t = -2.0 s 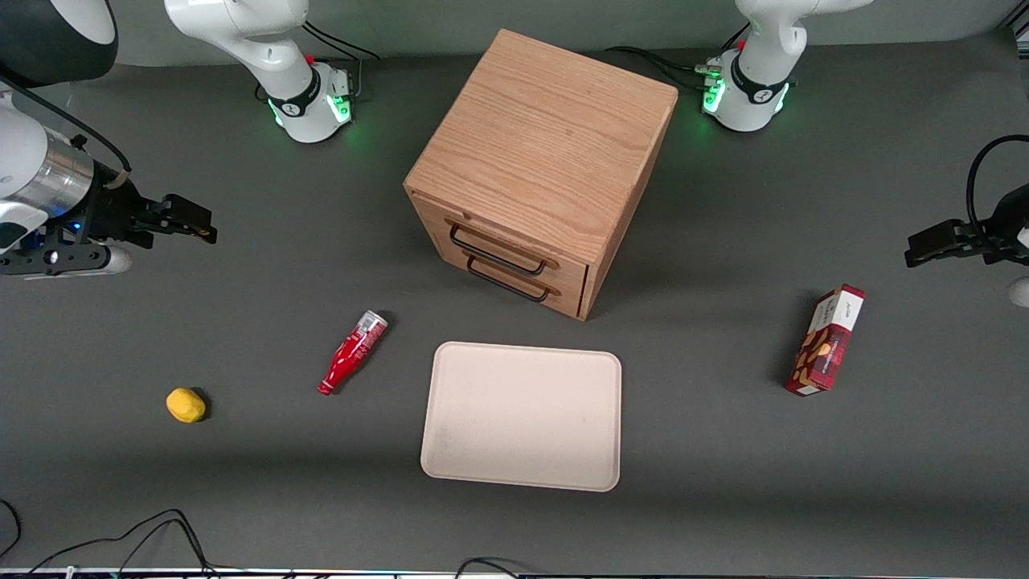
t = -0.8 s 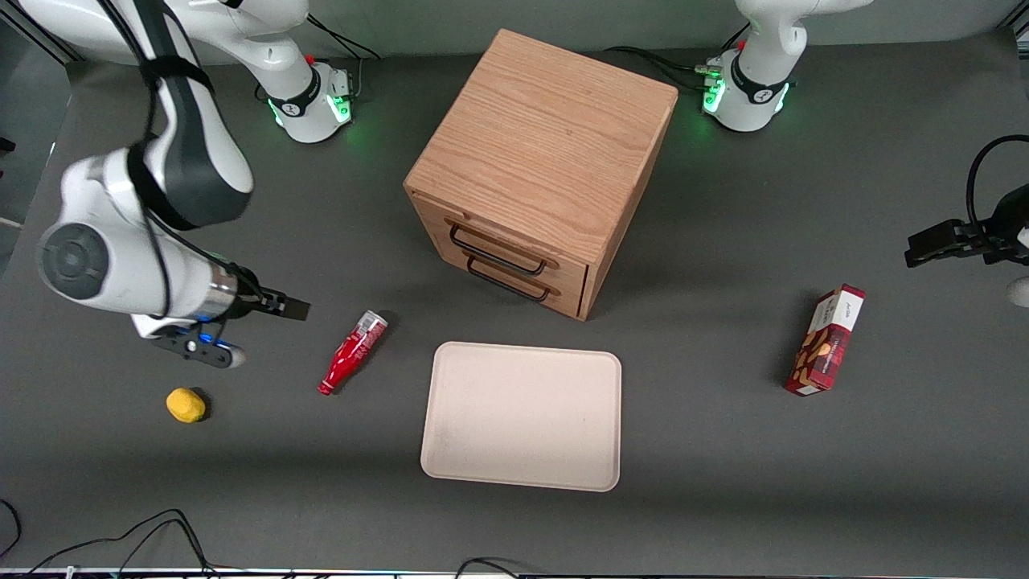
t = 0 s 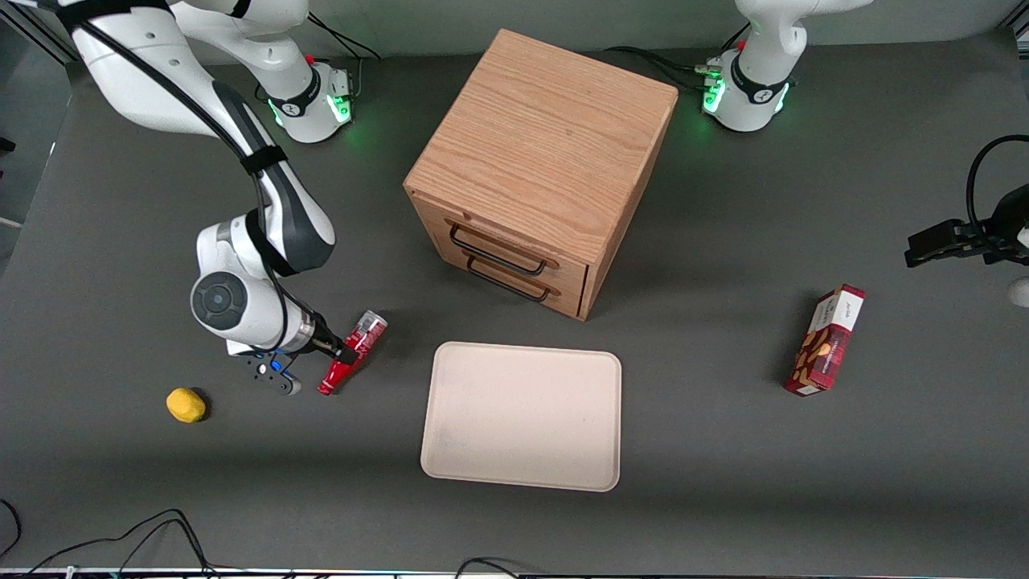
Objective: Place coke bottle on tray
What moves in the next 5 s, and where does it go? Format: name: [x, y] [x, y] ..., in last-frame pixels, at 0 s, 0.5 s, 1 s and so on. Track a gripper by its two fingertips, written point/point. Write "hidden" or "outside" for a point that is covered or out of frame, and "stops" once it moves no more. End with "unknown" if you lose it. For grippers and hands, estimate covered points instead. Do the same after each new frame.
red coke bottle: [354, 351] [354, 351] [354, 351] [354, 351] [355, 352] [357, 354] [315, 347] [301, 347] [337, 368] [373, 388] [427, 403]
gripper: [316, 329]/[351, 353] [335, 331]/[369, 354] [341, 335]/[375, 358] [343, 337]/[376, 359] [351, 342]/[371, 356] [351, 343]/[370, 357] [313, 339]/[334, 355] [233, 294]/[259, 311] [257, 317]/[285, 332] [370, 379]/[396, 388] [416, 393]/[441, 396]

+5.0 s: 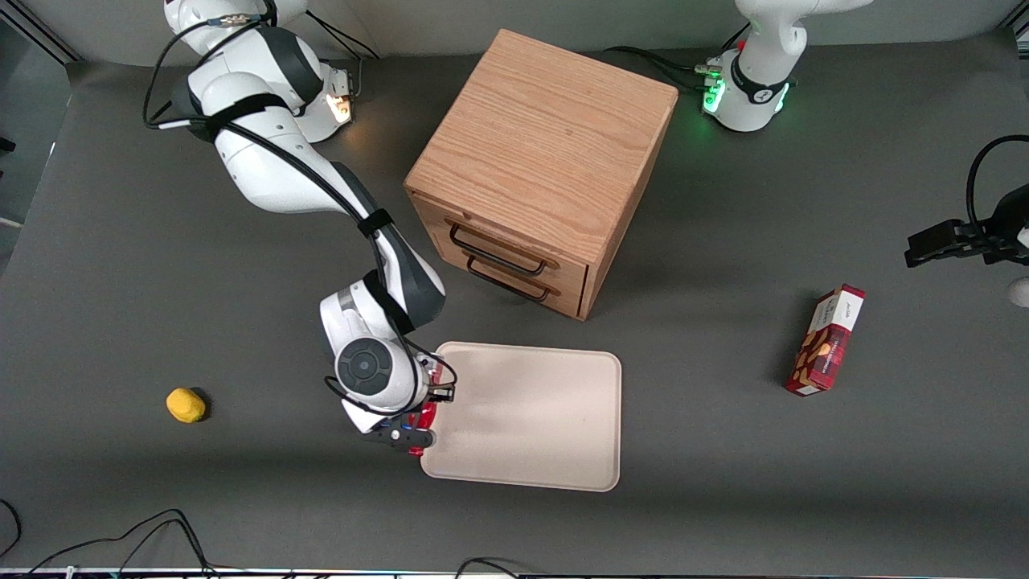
red coke bottle: [426, 404] [442, 401] stops
gripper: [414, 393]/[439, 396] [431, 389]/[456, 391] [430, 395]/[454, 396] [419, 395]/[462, 399] [419, 395]/[462, 399] [419, 396]/[462, 399] [402, 387]/[448, 391] [320, 362]/[370, 367] [205, 310]/[259, 313] [148, 241]/[207, 246] [147, 233]/[205, 237]

